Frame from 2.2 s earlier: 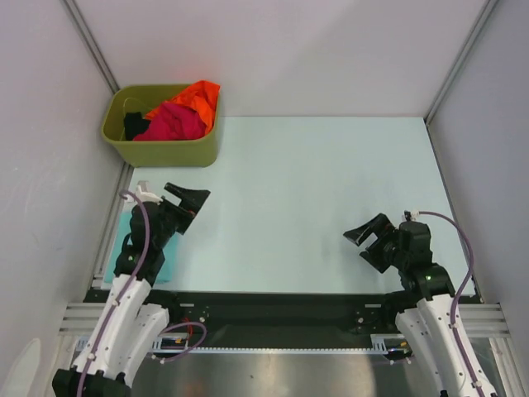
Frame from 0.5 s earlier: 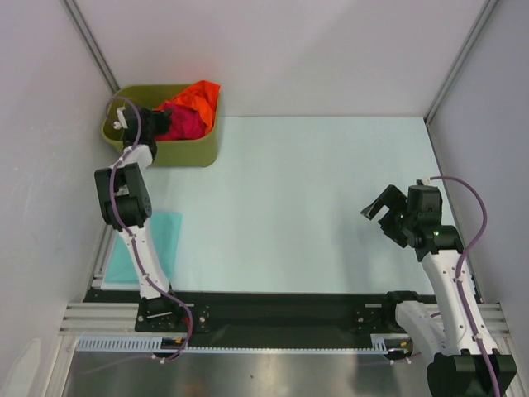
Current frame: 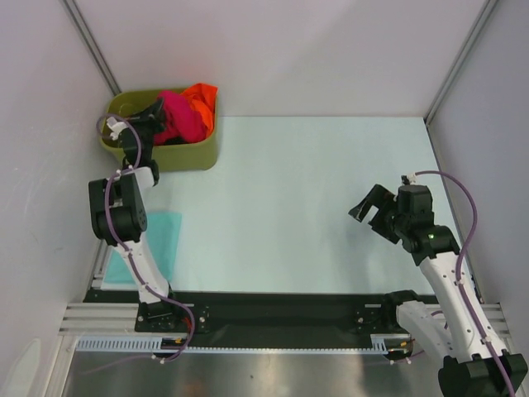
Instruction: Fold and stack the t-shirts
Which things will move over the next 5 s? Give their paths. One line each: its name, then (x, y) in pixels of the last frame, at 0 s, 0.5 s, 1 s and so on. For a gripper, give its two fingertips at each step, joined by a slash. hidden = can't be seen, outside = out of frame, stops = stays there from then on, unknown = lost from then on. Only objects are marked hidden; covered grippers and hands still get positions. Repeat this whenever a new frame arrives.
crimson t-shirt: (179, 117) (193, 101) (263, 155) (281, 227) (280, 227) (280, 227) (284, 226) (291, 204) (300, 203) (310, 202) (315, 196)
robot's left gripper: (163, 98)/(163, 98) (178, 73)/(178, 73) (242, 86)/(243, 81) (239, 229)/(252, 226) (251, 211)/(266, 209) (268, 211)/(285, 212) (272, 216)/(272, 216) (234, 157)/(234, 157) (191, 158)/(191, 158) (227, 90)/(227, 90) (226, 104)/(241, 106)
robot's right gripper: (351, 212)/(374, 227) (347, 214)/(370, 227) (344, 218)/(367, 230) (319, 245)/(338, 252) (303, 234)/(321, 238) (303, 217)/(316, 220) (317, 217)/(317, 217) (369, 189)/(369, 189) (414, 181)/(414, 181) (389, 140)/(389, 140) (378, 128)/(390, 131)

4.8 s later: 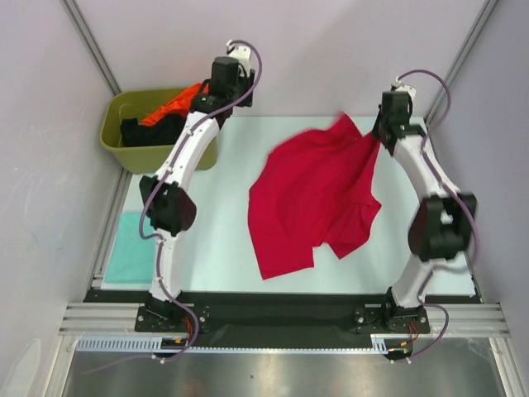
crimson t-shirt: (315, 194) (314, 199) (315, 198) (315, 198) (315, 198) (315, 198) (317, 198) (317, 197) (320, 188) (320, 168) (302, 151)
robot's left gripper: (238, 90)/(250, 92) (242, 155)/(253, 157) (237, 259)/(246, 257) (257, 270)/(270, 264) (266, 267)/(273, 263) (265, 261)/(265, 261) (269, 252)/(269, 252) (268, 249)/(268, 249) (261, 229)/(261, 229) (243, 141)/(243, 141) (205, 90)/(205, 90)
robot's right gripper: (381, 130)/(385, 132) (360, 174)/(381, 181) (342, 232)/(359, 238) (340, 235)/(357, 241) (342, 235)/(359, 242) (344, 256)/(351, 261) (339, 253)/(347, 261) (338, 251)/(344, 257) (356, 248)/(356, 248) (405, 167)/(405, 167) (455, 111)/(455, 111)

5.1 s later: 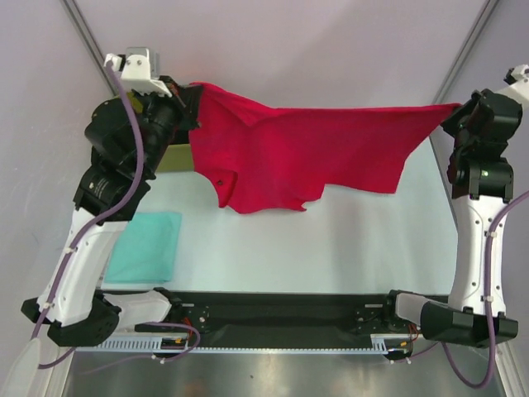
crimson t-shirt: (299, 149) (285, 155) (281, 227) (323, 222) (332, 206) (332, 206) (332, 208) (335, 209) (323, 152) (314, 151) (324, 212)
robot's left gripper: (198, 84)/(198, 84) (124, 75)/(124, 75) (128, 70)/(128, 70) (271, 111)/(271, 111) (277, 118)/(277, 118) (281, 137)/(281, 137) (279, 147)/(279, 147) (277, 127)/(277, 127) (225, 31)/(225, 31) outside (224, 70)/(224, 70)
robot's right gripper: (460, 109)/(460, 109) (504, 124)/(504, 124) (493, 132)/(493, 132) (425, 142)/(425, 142) (418, 152)/(418, 152) (418, 149)/(418, 149) (409, 170)/(409, 170) (419, 147)/(419, 147) (468, 72)/(468, 72) (511, 57)/(511, 57) (437, 98)/(437, 98)

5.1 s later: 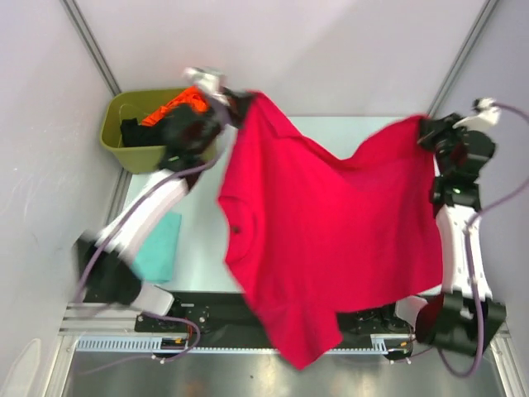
crimson t-shirt: (326, 225) (341, 212) (350, 203) (351, 204) (352, 208) (354, 214) stops
robot's left gripper: (254, 93)/(254, 93) (276, 138)/(276, 138) (282, 140)/(282, 140) (292, 141)/(292, 141) (289, 167)/(289, 167) (297, 184)/(297, 184) (295, 193)/(295, 193) (295, 197)/(295, 197) (290, 202)/(296, 201) (252, 169)/(268, 166) (256, 171)/(268, 168)
robot's right gripper: (423, 119)/(423, 119) (410, 154)/(410, 154) (408, 140)/(408, 140) (417, 137)/(417, 137) (422, 141)/(422, 141) (425, 144)/(425, 144) (426, 150)/(426, 150) (426, 158)/(426, 158) (424, 161)/(431, 166) (398, 147)/(413, 157) (345, 159)/(357, 171)

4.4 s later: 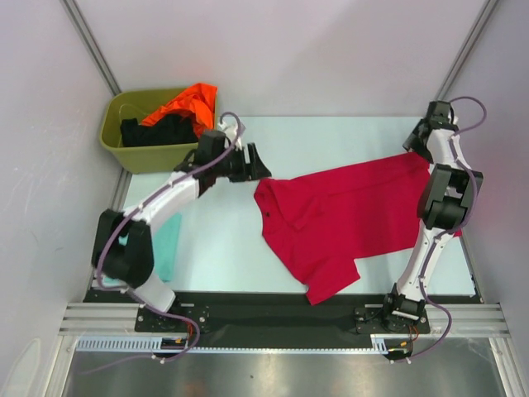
crimson t-shirt: (353, 218) (353, 218) (353, 218) (353, 218) (353, 218) (353, 218) (352, 216) (352, 216) (352, 217) (347, 215) (336, 212)
robot's left gripper: (255, 176)/(271, 175) (258, 171)/(269, 169) (258, 173)/(266, 171) (270, 169)/(277, 167) (265, 175)/(271, 172) (266, 179)/(269, 178) (261, 179)/(261, 179) (252, 180)/(255, 179) (244, 180)/(260, 176) (261, 191)/(262, 191) (235, 169)/(246, 167)
robot's right gripper: (410, 151)/(425, 160) (353, 158)/(365, 170) (314, 167)/(323, 175) (315, 172)/(321, 179) (317, 172)/(323, 179) (317, 172)/(323, 179) (319, 172)/(325, 179) (322, 172)/(327, 178) (324, 171)/(333, 177) (332, 176)/(346, 182) (344, 192)/(357, 199)

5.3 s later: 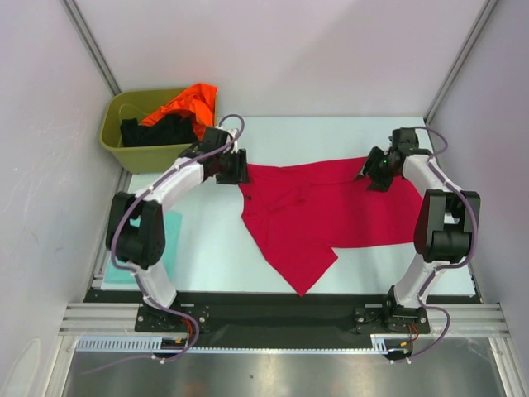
robot's left gripper: (236, 183)/(249, 182) (261, 210)/(271, 207) (264, 212)/(274, 207) (266, 211)/(274, 207) (268, 209)/(277, 204) (272, 208)/(275, 206) (275, 185)/(275, 185) (272, 184)/(272, 184) (269, 200)/(269, 200) (271, 209)/(271, 209) (274, 215)/(274, 215)
robot's right gripper: (354, 179)/(366, 188) (311, 193)/(319, 201) (307, 193)/(315, 201) (302, 195)/(310, 203) (301, 195)/(309, 203) (300, 194)/(307, 202) (300, 194)/(306, 200) (301, 196)/(302, 199) (304, 193)/(304, 193) (309, 198)/(309, 198) (313, 203)/(313, 203)

